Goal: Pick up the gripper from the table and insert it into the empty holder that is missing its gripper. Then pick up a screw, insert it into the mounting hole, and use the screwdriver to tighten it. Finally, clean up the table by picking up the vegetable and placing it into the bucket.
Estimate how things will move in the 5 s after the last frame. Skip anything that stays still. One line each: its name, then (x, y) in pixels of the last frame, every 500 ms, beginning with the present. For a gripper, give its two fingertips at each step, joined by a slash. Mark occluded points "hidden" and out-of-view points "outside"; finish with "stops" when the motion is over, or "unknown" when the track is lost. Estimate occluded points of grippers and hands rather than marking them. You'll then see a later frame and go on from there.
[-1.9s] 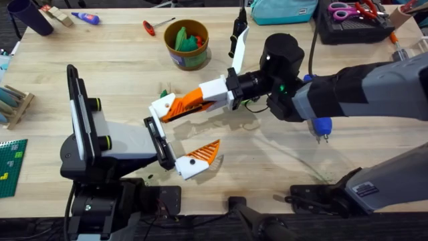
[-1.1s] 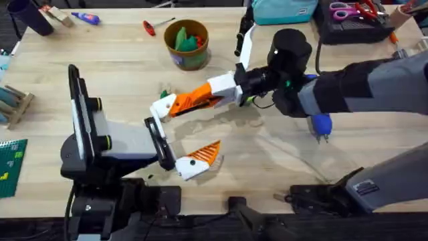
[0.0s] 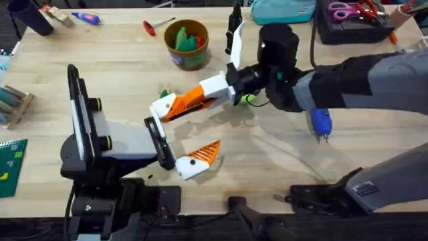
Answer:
robot's right gripper: (186, 102)/(186, 102) (186, 102)/(186, 102) (186, 102)/(186, 102) (184, 97)/(184, 97) (183, 98)/(183, 98) (182, 100)/(182, 100) (182, 100)/(182, 100) (181, 100)/(181, 100) (181, 100)/(181, 100) (174, 101)/(179, 111) (173, 103)/(179, 113)

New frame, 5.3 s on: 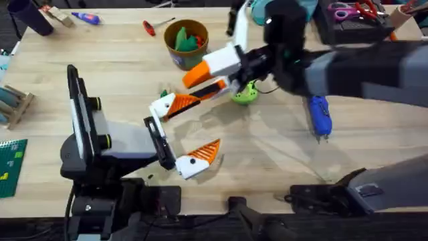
robot's right gripper: (188, 82)/(192, 95) (227, 56)/(237, 69) (264, 51)/(293, 45) (263, 62)/(293, 51) (250, 73)/(276, 62) (249, 85)/(271, 79) (248, 85)/(265, 81) (248, 85)/(264, 82) (248, 87)/(263, 85) (251, 87)/(260, 85) (254, 86)/(257, 86)

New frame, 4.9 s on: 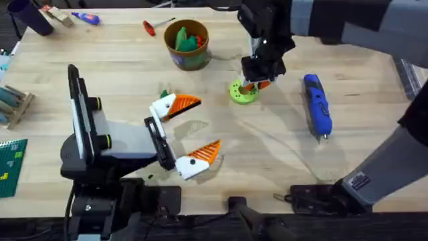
small black screw: (253, 88) (253, 88) (253, 88) (254, 85) (260, 73) (267, 62) hidden hidden hidden hidden hidden
robot's right gripper: (253, 86)/(258, 86) (254, 85)/(255, 84) (254, 85)/(254, 85) (255, 82)/(255, 82) (262, 75)/(262, 75) (273, 36)/(273, 36) (224, 37)/(224, 37) (183, 64)/(183, 64) (169, 84)/(169, 84) (163, 93)/(163, 93) (163, 95)/(163, 95)

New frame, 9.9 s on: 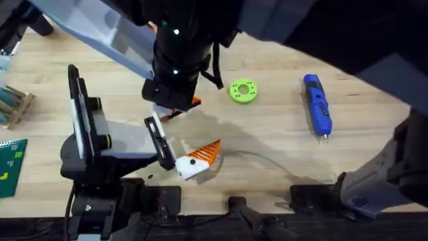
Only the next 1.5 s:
robot's right gripper: (167, 99)/(167, 99) (165, 100)/(165, 100) (165, 101)/(165, 101) (164, 112)/(174, 79)

